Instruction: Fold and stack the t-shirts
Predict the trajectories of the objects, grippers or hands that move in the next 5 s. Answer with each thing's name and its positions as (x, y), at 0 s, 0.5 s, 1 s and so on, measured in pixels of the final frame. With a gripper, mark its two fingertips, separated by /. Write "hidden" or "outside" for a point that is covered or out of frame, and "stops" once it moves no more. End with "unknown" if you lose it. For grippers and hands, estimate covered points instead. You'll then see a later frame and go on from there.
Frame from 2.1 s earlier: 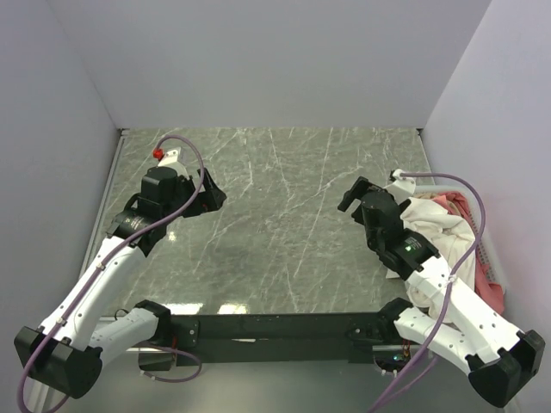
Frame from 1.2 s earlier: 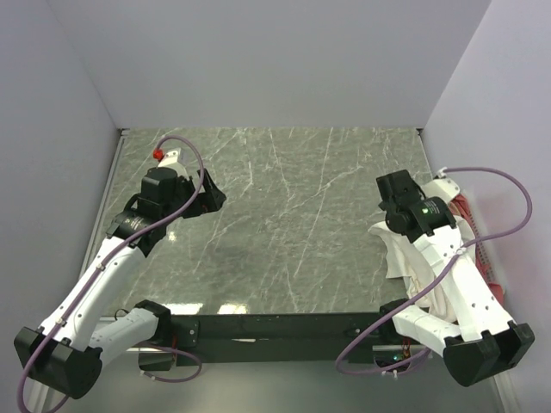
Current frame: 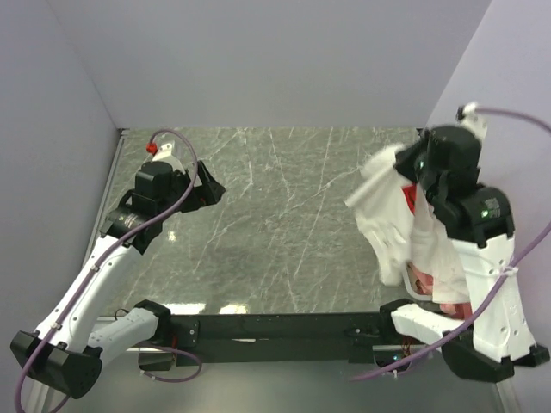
white t-shirt with red Coca-Cola print: (413, 222) (291, 160) (261, 173) (241, 183) (227, 193) (220, 196) (216, 194) (223, 191) (254, 189) (260, 180) (260, 172)
robot's left gripper: (196, 195)/(223, 188) (173, 167)/(200, 154) (185, 199)/(204, 186) (172, 210)/(190, 193) (207, 230)/(227, 216) (235, 233)/(257, 222) (233, 219)/(233, 219) (189, 212)/(189, 212) (170, 206)/(170, 206) (144, 162)/(144, 162) (133, 150)/(133, 150)
robot's right gripper: (397, 152)/(397, 152) (279, 99)/(279, 99) (256, 126)/(256, 126) (202, 138)/(210, 138) (282, 164)/(296, 169) (271, 205)/(284, 207) (259, 203)/(271, 205) (275, 211)/(275, 211) (334, 157)/(334, 157) (364, 102)/(364, 102) (401, 87)/(401, 87)

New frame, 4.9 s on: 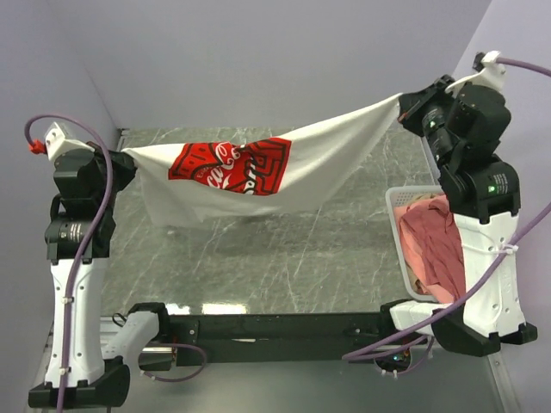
white t-shirt with red Coca-Cola print: (257, 170) (266, 183) (264, 195) (263, 206) (263, 206) (262, 206) (261, 204) (259, 201) (227, 178) (227, 179) (236, 189)
robot's left gripper: (131, 153)/(131, 153) (160, 167)/(176, 149) (154, 237)/(165, 219) (157, 243)/(167, 226) (166, 233)/(166, 233) (166, 228)/(166, 228) (160, 211)/(160, 211) (151, 187)/(151, 187) (105, 100)/(105, 100) (10, 62)/(10, 62) (91, 13)/(91, 13)
robot's right gripper: (400, 95)/(400, 95) (337, 92)/(352, 100) (320, 200)/(334, 206) (308, 246)/(322, 252) (307, 274)/(321, 280) (308, 280)/(319, 285) (298, 282)/(299, 282) (328, 252)/(328, 252) (368, 161)/(368, 161) (431, 111)/(431, 111) (396, 63)/(396, 63)

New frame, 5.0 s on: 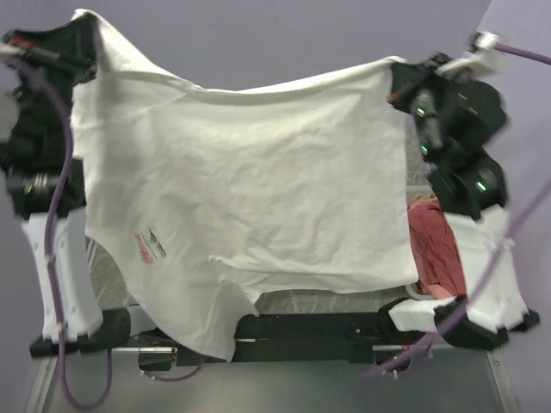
white t-shirt with red Coca-Cola print: (237, 189) (255, 111) (243, 88) (260, 173) (257, 185) (257, 187) stops
robot's left gripper: (91, 13)/(91, 13) (148, 8)/(148, 8) (138, 68)/(138, 68) (168, 204)/(168, 204) (165, 229)/(165, 229) (199, 234)/(201, 232) (167, 213)/(175, 201) (161, 230)/(169, 220) (165, 218)/(166, 217) (158, 226)/(158, 226) (153, 237)/(157, 229)
robot's right gripper: (396, 63)/(396, 63) (358, 30)/(358, 30) (360, 99)/(360, 99) (343, 216)/(343, 216) (349, 238)/(349, 238) (353, 238)/(353, 238) (353, 238)/(353, 238) (350, 236)/(350, 236) stops

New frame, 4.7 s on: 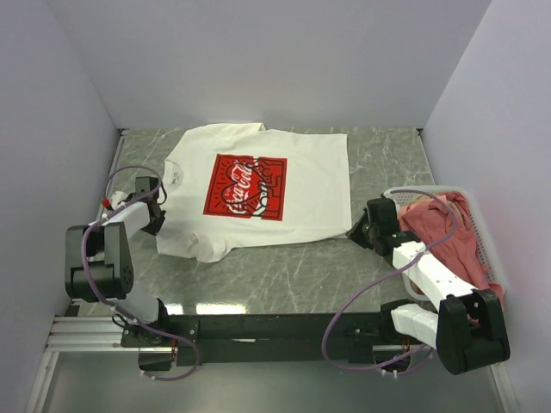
robot's left gripper: (156, 229)/(156, 229) (150, 238)/(157, 227) (160, 237)/(170, 223) (174, 245)/(185, 229) (164, 245)/(174, 229) (168, 242)/(177, 228) (176, 246)/(186, 233) (180, 243)/(186, 236) (182, 231)/(182, 231) (179, 210)/(179, 210) (182, 192)/(182, 192)
robot's right gripper: (349, 234)/(349, 234) (347, 235)/(348, 235) (291, 229)/(305, 228) (202, 252)/(219, 242) (192, 254)/(209, 245) (212, 250)/(212, 250) (220, 247)/(220, 247) (225, 248)/(225, 248) (225, 247)/(225, 247) (225, 215)/(225, 215) (222, 192)/(222, 192)

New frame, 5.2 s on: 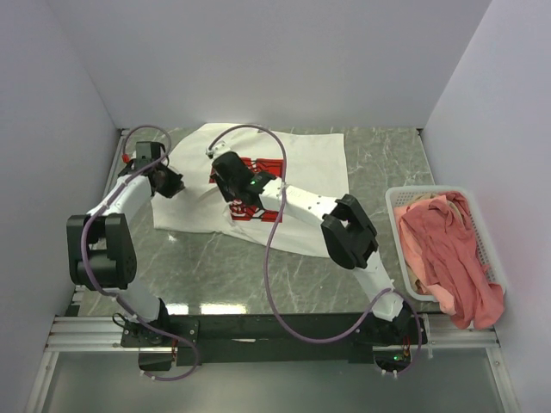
robot's left gripper: (182, 187)/(182, 187) (185, 186)/(185, 186) (186, 180)/(186, 180) (186, 181)/(186, 181) (187, 181)/(187, 181) (188, 181)/(188, 181) (185, 168)/(185, 168) (181, 156)/(181, 156) (178, 155)/(178, 155) (179, 156)/(179, 156) (176, 153)/(176, 153)
robot's right gripper: (227, 189)/(227, 189) (233, 179)/(242, 176) (316, 221)/(325, 222) (346, 255)/(353, 259) (349, 255)/(356, 260) (351, 256)/(351, 256) (353, 239)/(353, 239) (351, 225)/(351, 225) (345, 215)/(345, 215) (348, 205)/(348, 205) (350, 202)/(350, 202)

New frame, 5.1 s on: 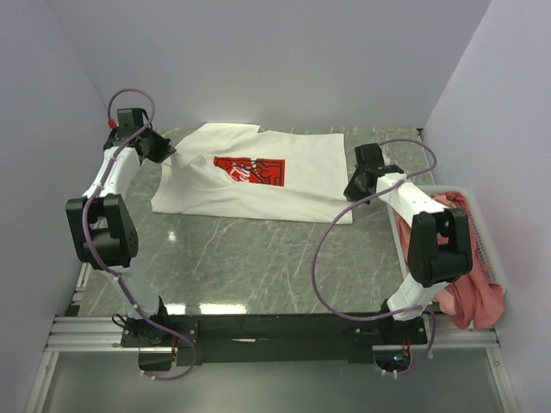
white t-shirt with red Coca-Cola print: (254, 175) (254, 175) (254, 175) (254, 175) (254, 175) (254, 175) (253, 178) (251, 186) (248, 193) (247, 202) (246, 209)
robot's left gripper: (175, 150)/(175, 150) (179, 156)/(180, 155) (150, 183)/(157, 169) (153, 218)/(159, 207) (159, 213)/(165, 202) (163, 216)/(165, 210) (161, 210)/(161, 209) (159, 210)/(159, 210) (147, 225)/(147, 225) (140, 252)/(141, 250) (130, 235)/(136, 219)
robot's right gripper: (350, 199)/(350, 199) (349, 197)/(349, 197) (344, 200)/(358, 207) (335, 222)/(348, 229) (337, 220)/(349, 228) (341, 222)/(353, 230) (346, 221)/(347, 222) (347, 222)/(347, 222) (348, 229)/(348, 229) (347, 255)/(347, 255) (330, 230)/(347, 237)

